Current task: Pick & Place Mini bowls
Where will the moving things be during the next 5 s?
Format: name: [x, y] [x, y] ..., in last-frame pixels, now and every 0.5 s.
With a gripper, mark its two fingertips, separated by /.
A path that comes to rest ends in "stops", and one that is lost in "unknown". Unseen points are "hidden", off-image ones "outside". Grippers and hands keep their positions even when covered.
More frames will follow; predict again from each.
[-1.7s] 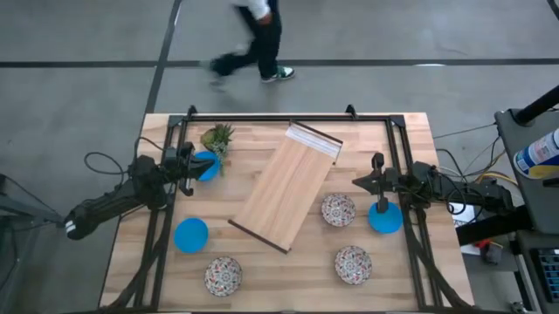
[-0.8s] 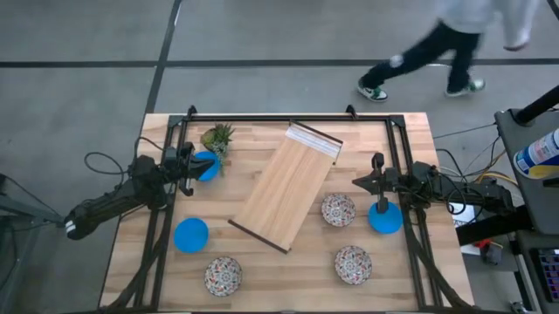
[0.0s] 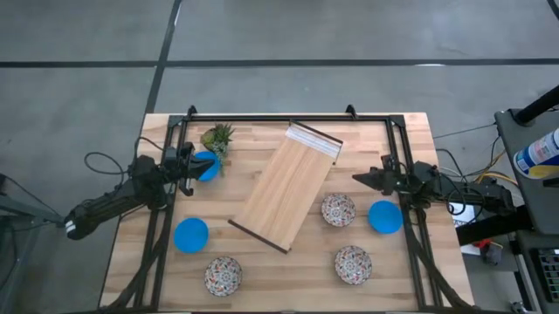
patterned ceramic bowl: [338, 209] [338, 209] [338, 209] [338, 209] [335, 210] [330, 185] [321, 163] [306, 156] stops
robot's right gripper: [352, 176]/[352, 176] [353, 174]/[353, 174] [346, 191]/[352, 188] [344, 200]/[350, 197] [345, 204]/[346, 203] [354, 193]/[355, 193] [335, 156]/[335, 156] [316, 150]/[316, 150] [314, 150]/[315, 150] [314, 151]/[316, 151] [315, 150]/[320, 148]

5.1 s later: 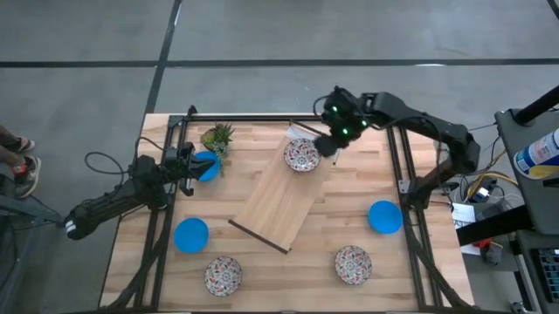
patterned ceramic bowl: [353, 265] [353, 265] [353, 265] [353, 265] [353, 266] [355, 268] [356, 270] [347, 243] [332, 197] [316, 152] [304, 149]
robot's right gripper: [317, 155]/[322, 152] [333, 216]/[332, 208] [347, 243]/[345, 235] [354, 251]/[352, 244] [352, 255]/[351, 248] [356, 254]/[356, 254] [358, 256]/[358, 256] [362, 245]/[362, 245] [345, 198]/[345, 198] [328, 150]/[328, 150] [317, 142]/[317, 142]

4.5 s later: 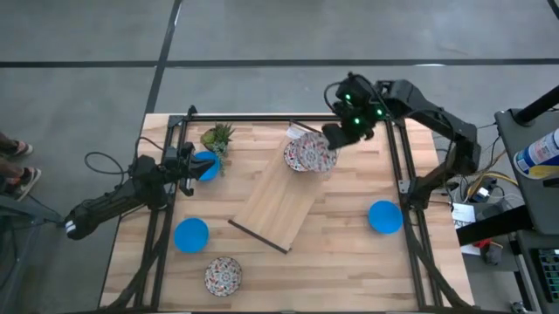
patterned ceramic bowl: [316, 152] [304, 149] [300, 148] [303, 151] stops
robot's right gripper: [328, 150]/[328, 150] [317, 142]/[317, 142] [312, 143]/[312, 143] [315, 146]/[315, 146] [315, 146]/[317, 144] [312, 141]/[318, 138] [320, 147]/[324, 143] [336, 181]/[339, 177] [359, 213]/[362, 209] [368, 223]/[372, 221] [368, 226]/[372, 224]

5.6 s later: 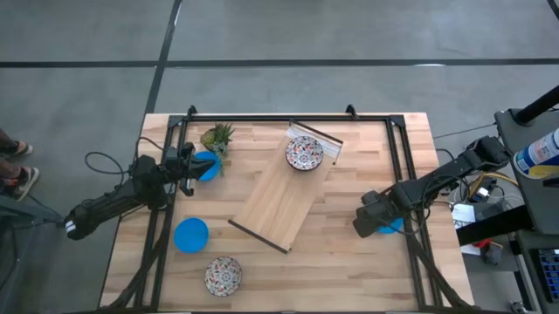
blue plastic bowl: [385, 217] [377, 225] [354, 225] [323, 205] [294, 196] [285, 193] [284, 194] [284, 197] stops
robot's right gripper: [371, 229]/[374, 227] [367, 234]/[367, 234] [350, 239]/[350, 239] [328, 224]/[328, 224] [303, 212]/[303, 212] [297, 208]/[297, 208] [296, 210]/[296, 210] [295, 213]/[295, 213] [297, 215]/[293, 209] [294, 197]/[293, 188] [283, 174]/[283, 167]

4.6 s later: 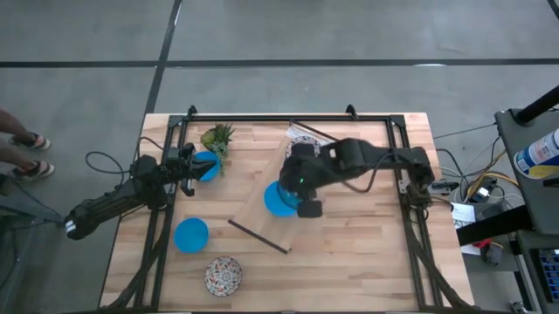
blue plastic bowl: [204, 166] [204, 166] [204, 166] [204, 166] [204, 166] [204, 166] [202, 166] [200, 166] [212, 149] [237, 145] [271, 166]
robot's left gripper: [214, 163]/[214, 163] [204, 151]/[204, 151] [206, 143]/[204, 143] [215, 158]/[219, 159] [219, 162]/[223, 165] [212, 166]/[218, 171] [209, 176]/[214, 180] [213, 176]/[213, 176] [221, 152]/[221, 152] [239, 149]/[239, 149] [274, 180]/[274, 180]
robot's right gripper: [291, 191]/[290, 183] [282, 173]/[283, 166] [278, 169]/[279, 165] [277, 172]/[278, 169] [267, 173]/[267, 173] [265, 169]/[265, 169] [264, 165]/[264, 165] [266, 162]/[266, 162] [275, 159]/[275, 159] [309, 161]/[309, 161] [340, 164]/[340, 164]

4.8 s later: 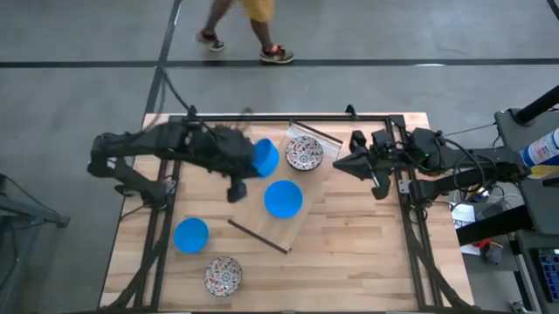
blue plastic bowl: [260, 158] [286, 178] [284, 191] [281, 196] stops
robot's left gripper: [260, 172]/[260, 172] [287, 193]/[287, 193] [279, 209]/[279, 209] [279, 214]/[278, 216] [282, 204]/[282, 213] [266, 204]/[268, 212] [230, 199]/[233, 207] [201, 200]/[204, 206] [198, 211]/[198, 218] [198, 221]/[197, 227] [199, 219]/[198, 226]
robot's right gripper: [332, 164]/[332, 164] [345, 166]/[345, 166] [344, 167]/[344, 167] [343, 167]/[343, 167] [343, 167]/[343, 167] [344, 171]/[344, 171] [344, 172]/[344, 172] [344, 171]/[344, 171] [343, 165]/[343, 165] [342, 162]/[342, 162] [327, 166]/[327, 166]

